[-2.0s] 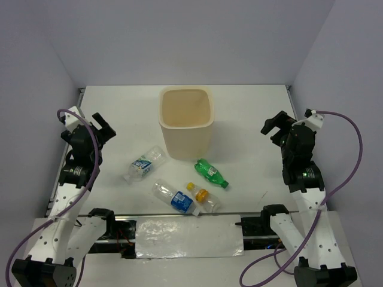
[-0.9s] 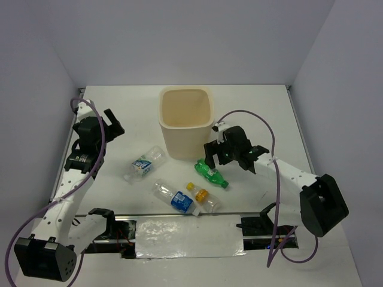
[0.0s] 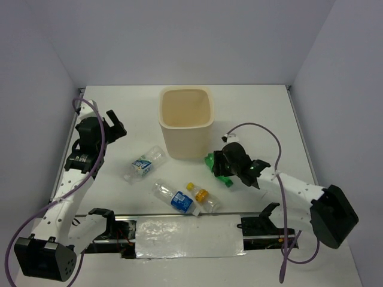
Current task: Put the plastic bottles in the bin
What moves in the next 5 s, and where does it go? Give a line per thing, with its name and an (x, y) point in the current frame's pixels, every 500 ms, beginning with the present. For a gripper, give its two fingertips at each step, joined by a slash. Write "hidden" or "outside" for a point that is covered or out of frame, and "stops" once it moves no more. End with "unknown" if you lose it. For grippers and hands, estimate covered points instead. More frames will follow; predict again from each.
green plastic bottle: (218, 169) (234, 120) (187, 96) hidden hidden hidden hidden hidden hidden hidden hidden
clear bottle with blue-green label: (144, 164) (144, 164) (144, 164) (146, 165) (149, 167) (148, 167) (135, 115) (180, 72) (187, 120) (182, 124) (182, 124)
robot's left gripper: (101, 132)/(121, 123) (115, 139)/(134, 131) (122, 152)/(141, 146) (134, 158)/(151, 155) (140, 164)/(158, 163) (144, 168)/(157, 168) (125, 123)/(141, 119) (173, 69)/(188, 75) (182, 88)/(199, 98) (149, 88)/(172, 93) (119, 147)/(138, 139)
robot's right gripper: (214, 168)/(226, 167) (228, 119)/(243, 119) (181, 96)/(194, 91) (177, 104)/(195, 95) (187, 114)/(204, 105) (204, 125)/(221, 117) (221, 134)/(239, 129) (231, 144)/(249, 140) (226, 151)/(244, 147) (205, 172)/(219, 161) (198, 200)/(212, 191)

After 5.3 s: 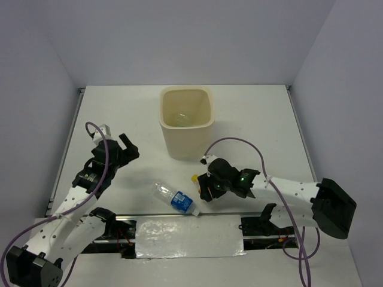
small bottle with yellow cap: (205, 191) (195, 138) (189, 99) hidden hidden hidden hidden hidden hidden hidden hidden
clear bottle with wide blue label: (176, 198) (176, 198) (176, 198) (176, 198) (176, 198) (178, 198) (180, 183) (177, 134) (177, 106) (183, 117) (189, 118)
robot's left gripper: (118, 156)/(136, 147) (120, 161)/(137, 152) (124, 170)/(142, 161) (134, 182)/(151, 174) (146, 191)/(163, 183) (156, 187)/(174, 181) (166, 178)/(181, 174) (148, 117)/(164, 117) (149, 77)/(168, 72) (134, 79)/(157, 73) (111, 141)/(129, 132)
robot's right gripper: (201, 196)/(212, 190) (182, 143)/(192, 132) (176, 105)/(197, 97) (207, 115)/(229, 111) (224, 127)/(245, 127) (231, 130)/(253, 133) (250, 135)/(271, 141) (250, 139)/(271, 144) (248, 139)/(270, 143) (248, 139)/(270, 144) (243, 143)/(264, 148)

